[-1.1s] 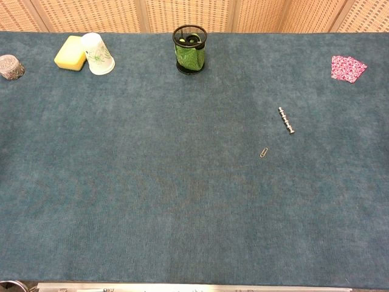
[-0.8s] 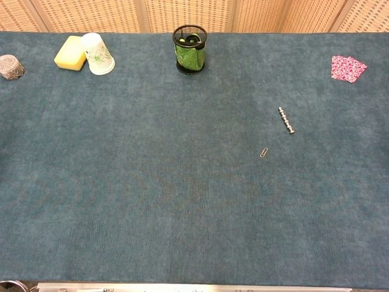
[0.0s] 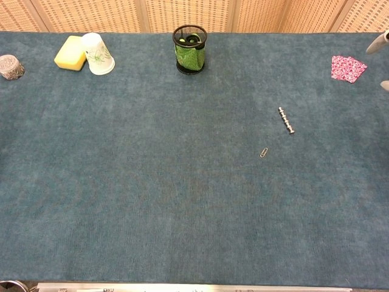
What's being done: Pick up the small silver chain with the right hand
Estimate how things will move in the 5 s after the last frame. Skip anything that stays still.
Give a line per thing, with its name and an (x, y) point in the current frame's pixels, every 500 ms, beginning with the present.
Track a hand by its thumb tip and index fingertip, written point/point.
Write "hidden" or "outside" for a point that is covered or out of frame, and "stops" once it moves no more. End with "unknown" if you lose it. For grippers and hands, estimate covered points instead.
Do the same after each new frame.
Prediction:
five-fingered robot hand: (382, 84)/(368, 52) (352, 84)/(331, 87) (316, 97)/(300, 101) (303, 102)/(289, 107) (298, 105)/(284, 110) (285, 112)/(272, 118) (281, 110)/(269, 109) (284, 107)/(276, 97) (288, 118)/(281, 101) (281, 122)/(277, 113) (276, 129)/(273, 120)

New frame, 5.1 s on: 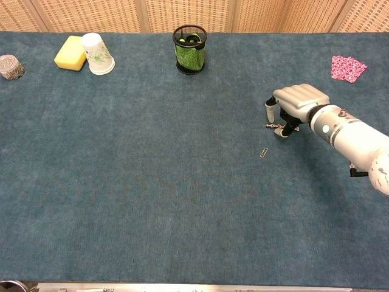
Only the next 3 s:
small silver chain: (283, 127) (283, 127) (284, 127) (284, 125) (282, 119) (269, 124) (259, 140)
five-fingered robot hand: (275, 131)/(272, 122) (272, 130)/(269, 123) (272, 130)/(270, 123) (272, 128)/(270, 123) (270, 120)/(268, 115) (257, 121)/(254, 116) (247, 136)/(244, 131)

